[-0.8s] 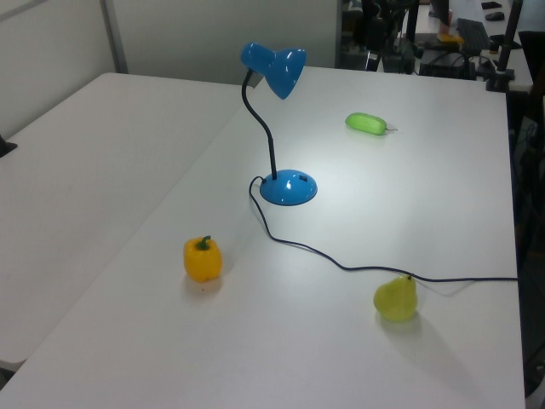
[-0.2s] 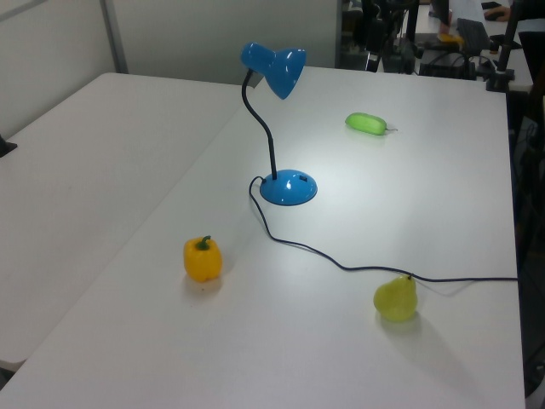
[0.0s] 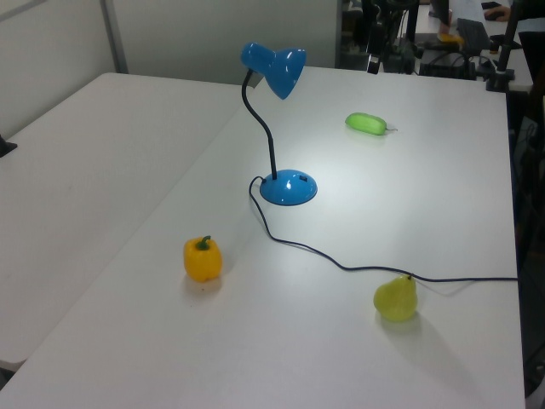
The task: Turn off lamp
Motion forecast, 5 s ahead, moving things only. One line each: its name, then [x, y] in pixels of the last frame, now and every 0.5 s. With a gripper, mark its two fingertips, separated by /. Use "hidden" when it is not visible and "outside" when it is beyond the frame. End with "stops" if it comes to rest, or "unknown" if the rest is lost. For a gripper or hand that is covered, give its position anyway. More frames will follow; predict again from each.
gripper: [382, 61]/[372, 72] [375, 73]/[375, 73] [371, 97]/[371, 97] [347, 136]/[347, 136] [325, 160]/[325, 160] [307, 170]/[307, 170] [305, 176]/[305, 177] [305, 179]/[305, 179] [317, 184]/[317, 184] [361, 147]/[361, 148] [409, 81]/[408, 94]

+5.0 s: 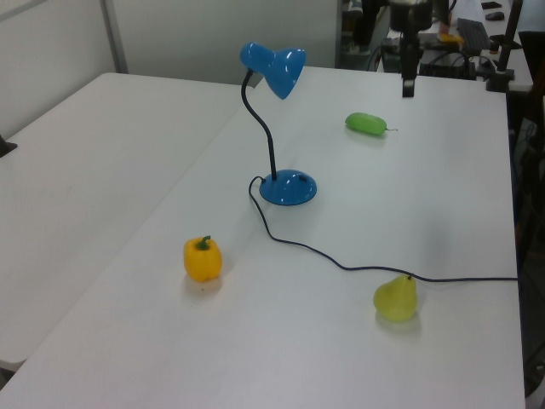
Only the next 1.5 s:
gripper: [407, 85]/[406, 98] [420, 45]/[415, 56] [397, 39]/[387, 49] [380, 61]/[369, 72]

